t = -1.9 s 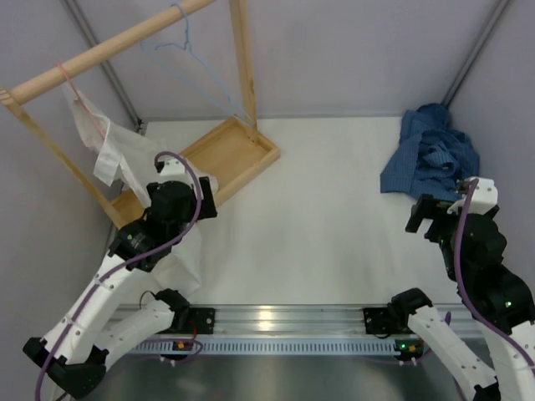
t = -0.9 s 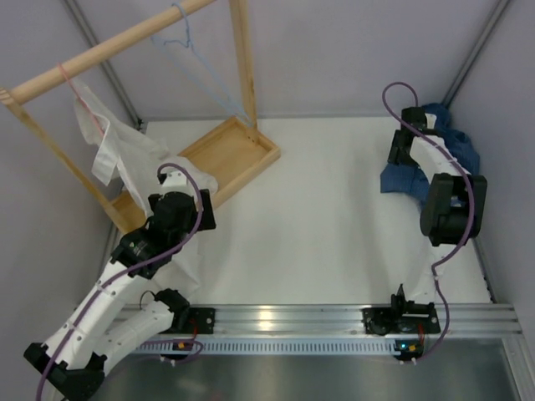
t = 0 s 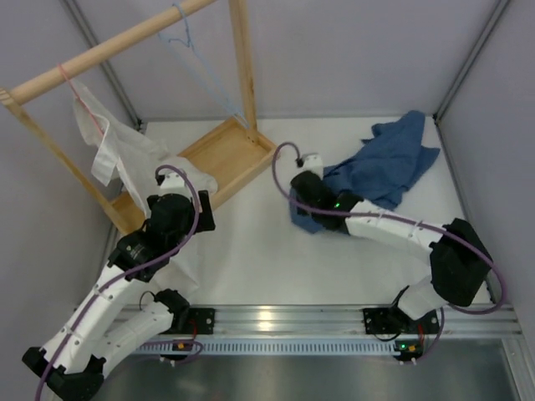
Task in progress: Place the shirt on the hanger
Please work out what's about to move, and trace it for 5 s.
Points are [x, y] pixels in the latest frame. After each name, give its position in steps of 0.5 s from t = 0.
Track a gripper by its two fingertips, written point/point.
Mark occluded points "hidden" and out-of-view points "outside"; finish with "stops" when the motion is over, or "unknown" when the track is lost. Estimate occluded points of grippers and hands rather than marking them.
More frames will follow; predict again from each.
blue checkered shirt: [371, 175] [330, 194] [313, 202] [313, 203] [303, 180] [277, 269] [279, 274] [282, 276] [283, 271] [281, 258] [279, 255]
robot's left gripper: [178, 213]/[210, 210] [177, 213]/[209, 210] [183, 215]/[215, 213] [186, 216]/[217, 215] [177, 209]/[208, 209] [214, 206]/[239, 217] [293, 214]/[312, 242] [312, 214]/[325, 234] [320, 211]/[320, 211] [307, 188]/[307, 188] [307, 190]/[307, 190]
robot's right gripper: [304, 199]/[304, 199] [289, 213]/[309, 206] [305, 248]/[322, 238] [302, 226]/[302, 226] [316, 128]/[316, 128] [333, 235]/[333, 235] [340, 235]/[340, 235] [331, 230]/[331, 230] [329, 229]/[337, 225] [332, 245]/[340, 242] [314, 237]/[316, 237]

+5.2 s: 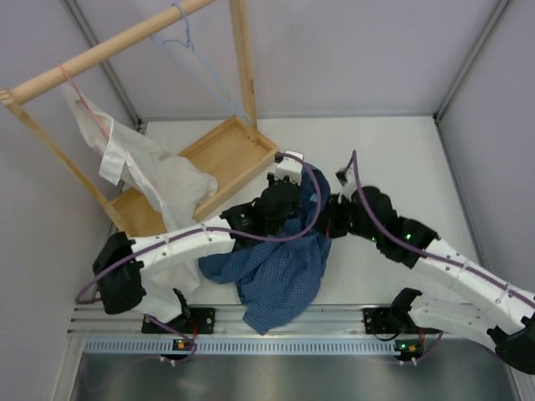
blue checkered shirt: [278, 254] [283, 213] [283, 211] [281, 217] [282, 217] [283, 216] [280, 218] [278, 215] [281, 214] stops
robot's left gripper: [294, 181]/[294, 181] [233, 140]/[233, 140] [275, 233]/[275, 233] [285, 232]/[285, 232] [268, 221]/[293, 233] [251, 251]/[273, 265] [249, 208]/[249, 208] [235, 175]/[252, 173] [266, 195]/[294, 203] [273, 211]/[294, 222] [272, 210]/[291, 225]
robot's right gripper: [310, 223]/[310, 223] [331, 122]/[331, 122] [348, 225]/[348, 225] [308, 227]/[318, 212] [310, 211]/[310, 211] [318, 206]/[318, 206] [317, 218]/[317, 218] [313, 213]/[313, 213] [304, 203]/[304, 203] [302, 201]/[302, 201] [299, 206]/[299, 206]

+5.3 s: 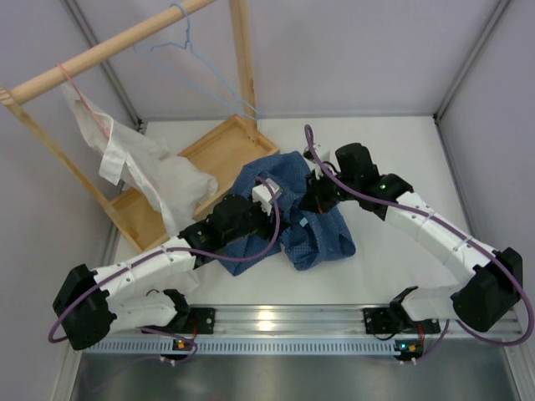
light blue wire hanger: [194, 68] [195, 67] [197, 66] [196, 66] [197, 66] [194, 65] [191, 61] [195, 59] [229, 90] [290, 169] [333, 222]
robot's left gripper: [278, 211]/[290, 223] [281, 217]/[291, 226] [274, 213]/[274, 213] [262, 224]/[262, 224] [263, 229]/[263, 229] [260, 237]/[260, 237] [259, 242]/[259, 242] [259, 243]/[259, 243] [258, 225]/[258, 225] [267, 192]/[267, 192] [275, 187]/[275, 187]
robot's right gripper: [299, 207]/[299, 207] [299, 209]/[299, 209] [293, 212]/[300, 204] [276, 149]/[291, 135] [239, 102]/[252, 90] [225, 107]/[229, 102] [220, 95]/[220, 95] [219, 87]/[219, 87] [268, 116]/[268, 116] [353, 225]/[353, 225] [364, 260]/[364, 260]

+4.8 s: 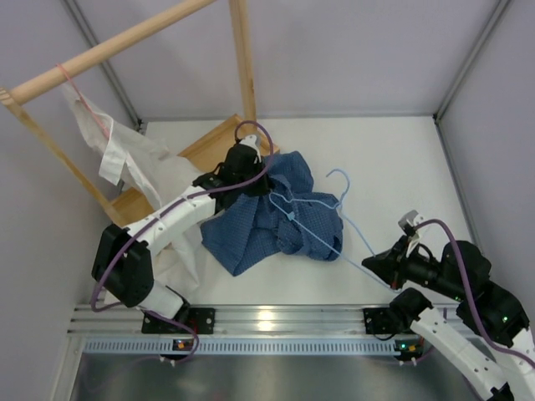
blue checkered shirt: [274, 216] [274, 215] [274, 215] [273, 215] [276, 211] [281, 204] [291, 196] [296, 203] [292, 213] [287, 218] [277, 223]
light blue wire hanger: [331, 223] [338, 215] [333, 209] [310, 212] [313, 205] [317, 200] [326, 201] [327, 206] [319, 217] [317, 227] [312, 229]
robot's left gripper: [273, 185]/[273, 185] [279, 189]/[279, 189] [290, 193]/[290, 193] [290, 194]/[290, 194] [311, 200]/[311, 200] [311, 199]/[311, 199] [308, 172]/[329, 203] [322, 154]/[331, 194] [320, 175]/[321, 211] [317, 210]/[315, 221] [311, 210]/[308, 221]
robot's right gripper: [362, 261]/[362, 261] [365, 251]/[365, 251] [359, 241]/[359, 241] [329, 241]/[329, 241] [330, 225]/[330, 225] [325, 228]/[325, 228] [331, 224]/[331, 224] [332, 233]/[332, 233] [332, 240]/[332, 240] [330, 250]/[330, 250] [330, 254]/[330, 254]

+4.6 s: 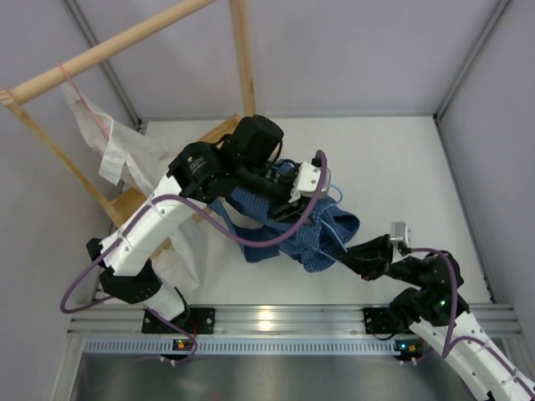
blue checkered shirt: [286, 219] [276, 224] [273, 223] [274, 225] [275, 228] [275, 224] stops
light blue wire hanger: [317, 228] [311, 230] [306, 231] [304, 231] [303, 226] [300, 200] [297, 181] [297, 181] [297, 181] [294, 185] [287, 184]
robot's left gripper: [317, 212]/[315, 224] [310, 211]/[308, 220] [312, 222]/[311, 224] [313, 219]/[312, 223] [317, 217]/[316, 218] [309, 178]/[309, 179] [302, 169]/[302, 170] [304, 169]/[305, 169] [303, 167]/[304, 168] [301, 172]/[301, 173] [287, 179]/[287, 179]
robot's right gripper: [330, 251]/[330, 251] [330, 254]/[330, 254] [325, 254]/[325, 254] [323, 253]/[323, 253] [322, 256]/[323, 246] [348, 229]/[357, 223] [327, 227]/[329, 230] [324, 227]/[325, 231] [319, 230]/[320, 234] [320, 226]/[320, 226] [338, 190]/[338, 190]

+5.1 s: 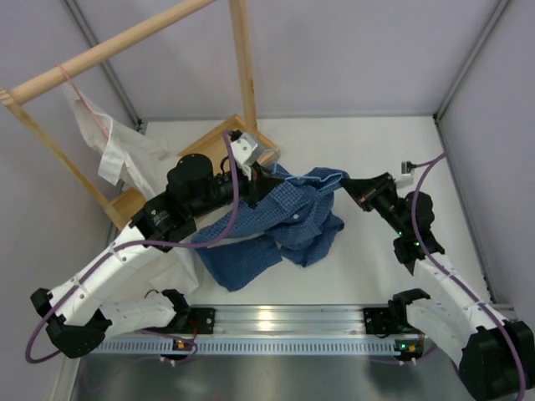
blue checkered shirt: [273, 222] [279, 211] [287, 198] [286, 208] [300, 236] [301, 240] [301, 240] [301, 241] [304, 239] [313, 225] [322, 219]
light blue wire hanger: [286, 184] [282, 167] [284, 146] [306, 169] [330, 212] [332, 220] [330, 221] [329, 223] [335, 224] [352, 216] [365, 211]
robot's left gripper: [282, 176]/[283, 177] [274, 161]/[275, 162] [290, 127]/[291, 127] [308, 157]/[308, 158] [331, 199]/[331, 200] [334, 204]/[334, 205] [334, 206]/[333, 207] [332, 211]/[332, 212] [333, 193]/[330, 223] [247, 158]/[277, 175] [256, 180]/[256, 180]
robot's right gripper: [342, 180]/[342, 180] [344, 144]/[344, 144] [321, 195]/[322, 195] [360, 208]/[369, 196] [314, 197]/[317, 185] [311, 195]/[313, 185] [314, 198]/[316, 186] [318, 195]/[320, 185] [321, 189]/[321, 189] [348, 173]/[348, 173] [358, 166]/[358, 166]

